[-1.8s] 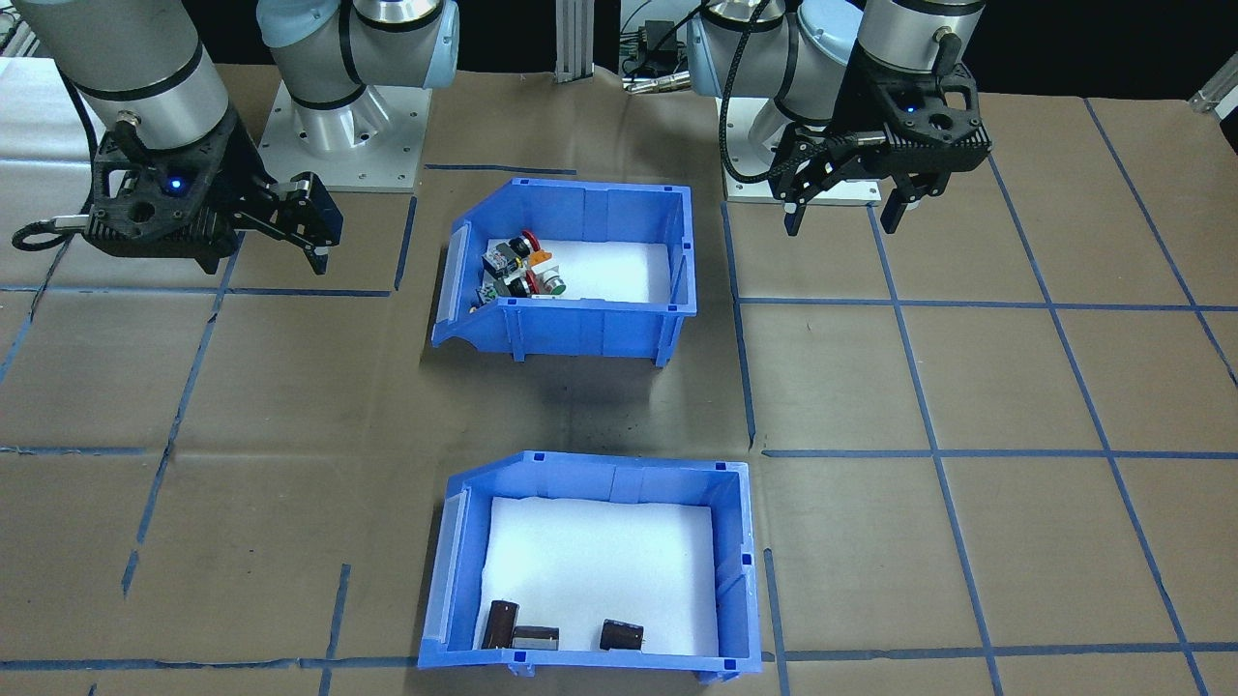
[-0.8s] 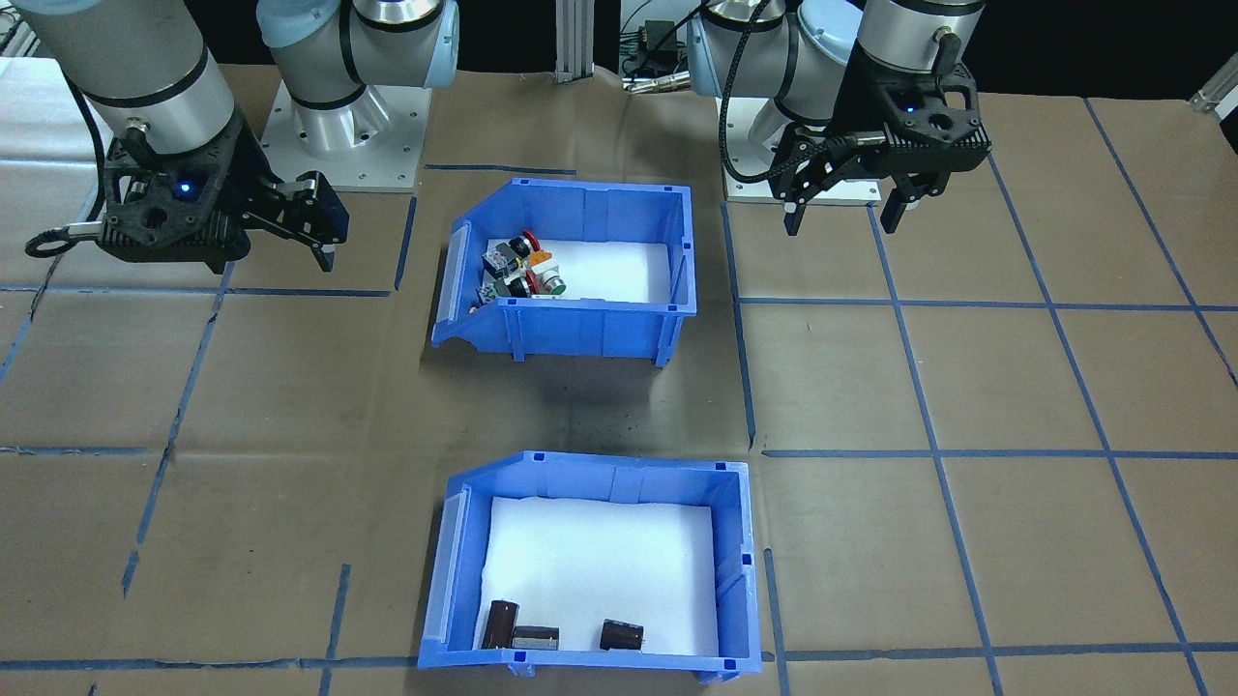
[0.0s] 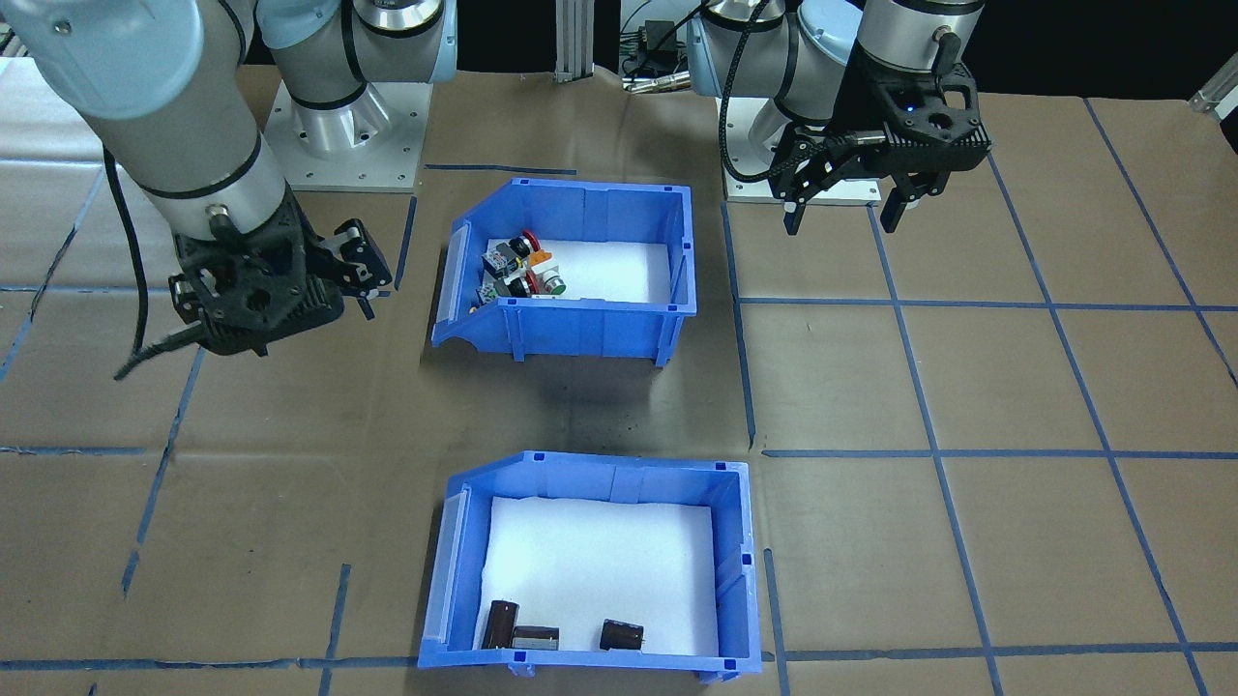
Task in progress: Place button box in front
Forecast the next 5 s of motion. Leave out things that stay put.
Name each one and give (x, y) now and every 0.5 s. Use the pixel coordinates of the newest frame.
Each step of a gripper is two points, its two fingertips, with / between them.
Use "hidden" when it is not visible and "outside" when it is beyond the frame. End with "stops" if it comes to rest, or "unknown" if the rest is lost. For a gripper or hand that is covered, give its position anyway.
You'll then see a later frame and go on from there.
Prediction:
blue bin with push buttons: (569, 271) (569, 271) (569, 271) (569, 271) (569, 271) (569, 271) (575, 276) (601, 299) (627, 323) (648, 421) (618, 501)
blue bin with black cylinders: (592, 565) (592, 565) (592, 565) (592, 565) (589, 565) (568, 571) (512, 570) (336, 541) (163, 511) (170, 412) (177, 396)
robot's left gripper: (880, 229)/(791, 232) (836, 212)/(763, 225) (755, 183)/(705, 219) (663, 161)/(641, 210) (618, 156)/(603, 205) (592, 160)/(588, 208) (595, 209)/(595, 217) (598, 224)/(598, 224) (635, 255)/(635, 255) (665, 339)/(665, 339) (629, 441)/(629, 441)
robot's right gripper: (385, 336)/(289, 382) (499, 402)/(447, 488) (615, 399)/(600, 484) (645, 421)/(641, 498) (636, 478)/(635, 498) (635, 482)/(635, 488) (569, 489)/(569, 495) (374, 505)/(372, 511) (219, 421)/(218, 427) (209, 331)/(207, 336) (227, 308)/(225, 312)

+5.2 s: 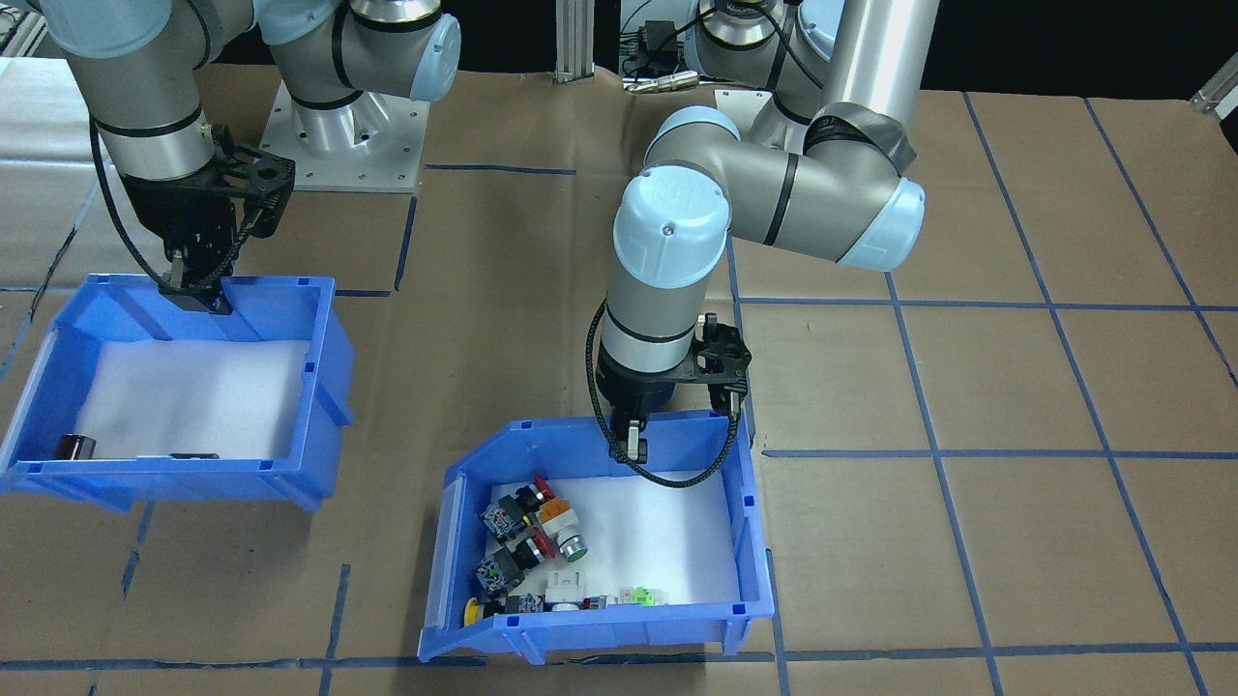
blue bin with push buttons: (602, 537) (584, 540) (566, 543) (553, 545) stops
blue bin with black cylinders: (180, 392) (178, 396) (177, 400) (184, 393) (217, 357) (250, 321) (316, 305) (389, 295) (444, 290) (489, 287) (495, 292)
robot's left gripper: (602, 457)/(602, 457) (579, 459)/(579, 463) (578, 433)/(577, 489) (589, 412)/(587, 477) (674, 332)/(651, 401) (832, 303)/(763, 341) (914, 308)/(817, 298) (948, 294)/(851, 284) (966, 292)/(867, 286) (938, 272)/(842, 265) (934, 272)/(838, 264)
robot's right gripper: (228, 311)/(226, 315) (231, 322)/(229, 326) (225, 323)/(223, 327) (226, 320)/(224, 324) (260, 273)/(259, 277) (279, 242)/(278, 246) (328, 237)/(327, 242) (422, 224)/(421, 228) (492, 220)/(491, 223) (516, 216)/(515, 220) (521, 214)/(521, 218)

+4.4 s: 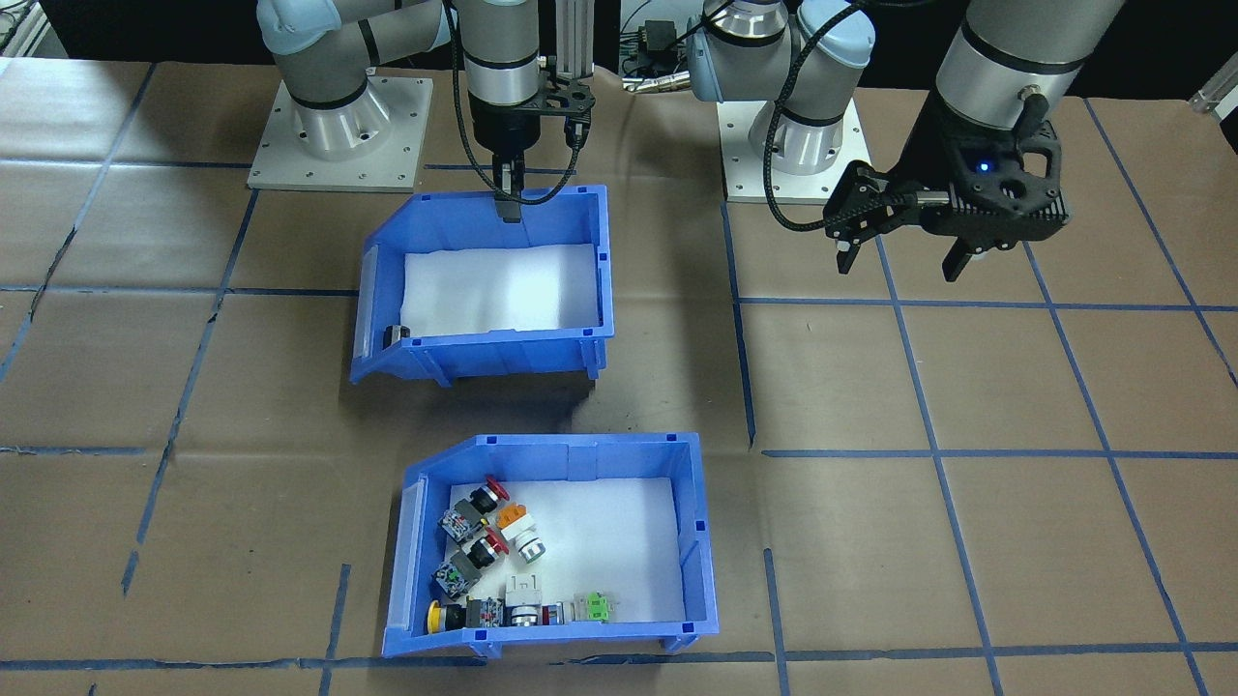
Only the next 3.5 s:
robot's right gripper: (513, 217)/(513, 221) (521, 214)/(521, 218) (529, 209)/(528, 239) (536, 203)/(533, 249) (527, 168)/(522, 215) (460, 181)/(421, 232) (374, 207)/(282, 238) (339, 235)/(243, 236)

